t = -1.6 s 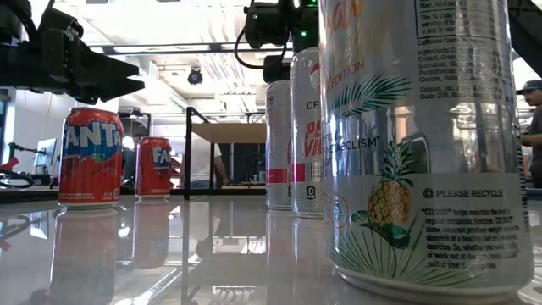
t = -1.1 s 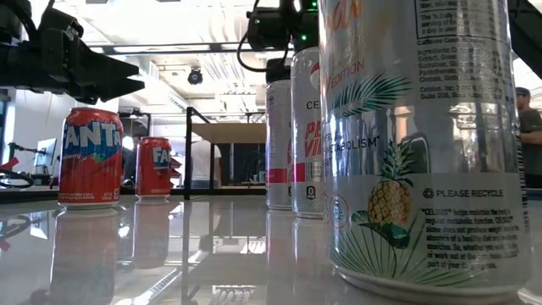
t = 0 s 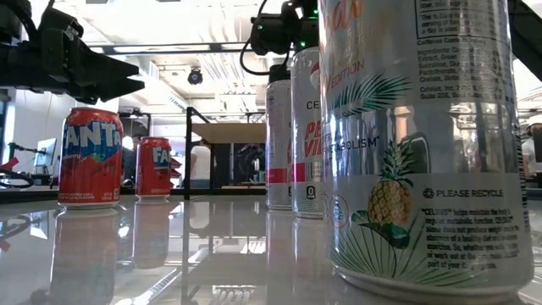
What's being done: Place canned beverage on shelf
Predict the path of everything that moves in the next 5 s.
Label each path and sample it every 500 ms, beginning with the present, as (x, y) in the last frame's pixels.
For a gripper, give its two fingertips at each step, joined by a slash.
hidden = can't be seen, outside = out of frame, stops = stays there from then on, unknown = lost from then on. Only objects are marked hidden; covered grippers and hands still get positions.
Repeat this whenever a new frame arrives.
white Celsius Peach Vibe can: (321, 133) (321, 133) (321, 133) (321, 133) (321, 133) (321, 133) (321, 133) (321, 133) (323, 123) (330, 76) (336, 36)
robot's right gripper: (308, 100)/(330, 99) (301, 98)/(331, 96) (294, 73)/(329, 78) outside/(335, 19) (296, 2)/(345, 26) outside/(355, 6) (294, 7)/(360, 41) (286, 84)/(349, 96) (292, 88)/(341, 97) (302, 40)/(345, 53) (325, 0)/(358, 17)

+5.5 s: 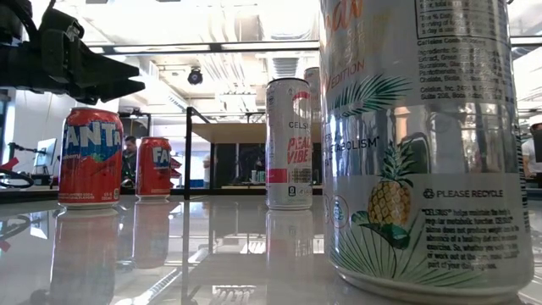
white Celsius Peach Vibe can: hidden (316, 61) (294, 68) (290, 81) stops
robot's right gripper: (336, 16)/(360, 25) (305, 34)/(326, 39) (286, 48)/(306, 54) (282, 66)/(302, 71) (282, 63)/(303, 69) (281, 62)/(301, 68) (280, 62)/(302, 69) (277, 61)/(303, 68) (282, 66)/(310, 71) (278, 84)/(309, 87) (281, 90)/(308, 93)

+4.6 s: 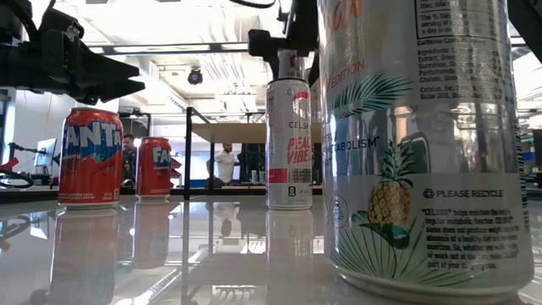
robot's right gripper: (278, 87)/(308, 90) (283, 90)/(305, 92) (284, 89)/(300, 91) (280, 91)/(309, 94) (276, 98)/(310, 102) (278, 102)/(303, 106) (274, 100)/(297, 104) (274, 101)/(296, 104) stops

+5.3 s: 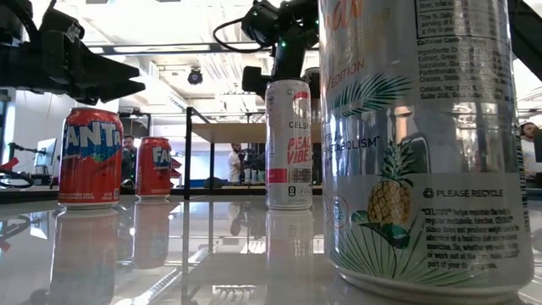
robot's right gripper: (273, 105)/(295, 108) (272, 104)/(296, 108) (272, 103)/(295, 108) (272, 102)/(295, 106) (271, 98)/(294, 102) (273, 97)/(296, 100) (274, 95)/(297, 100) (272, 95)/(297, 99) (267, 90)/(302, 94) (279, 81)/(321, 92) (307, 58)/(363, 75)

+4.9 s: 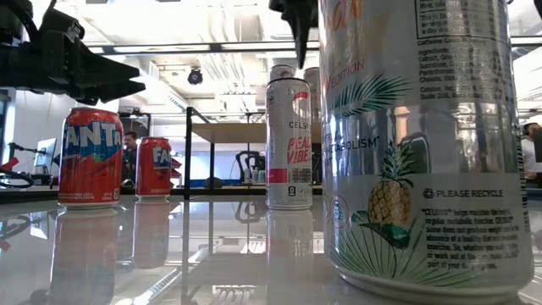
Celsius Tropical Vibe can with pineapple: (421, 140) (421, 140) (421, 140) (421, 140) (421, 140) (421, 140) (422, 139) (422, 138) (435, 133) (468, 124) (500, 115)
robot's right gripper: (299, 68)/(353, 84) (322, 25)/(387, 53) (323, 27)/(404, 48) outside outside outside outside outside/(431, 17) outside outside outside/(451, 15)

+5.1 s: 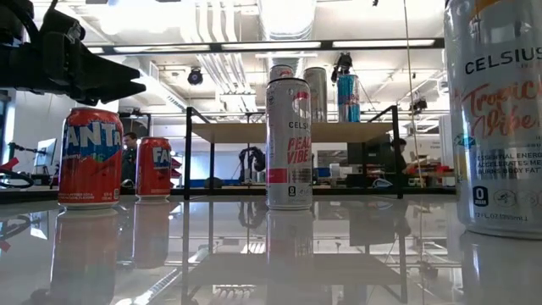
Celsius Tropical Vibe can with pineapple: (506, 113) (506, 113) (500, 113) (486, 112) (452, 104) (396, 94) (360, 103) (338, 122) (329, 136) (322, 141) (320, 143)
robot's right gripper: outside/(449, 10) outside/(497, 14) (433, 24)/outside (412, 47)/(515, 39) (402, 52)/(481, 53) (361, 48)/(406, 59) (333, 78)/(365, 84) (317, 99)/(343, 104) (307, 110)/(334, 116) (301, 115)/(329, 122) (299, 116)/(327, 124)

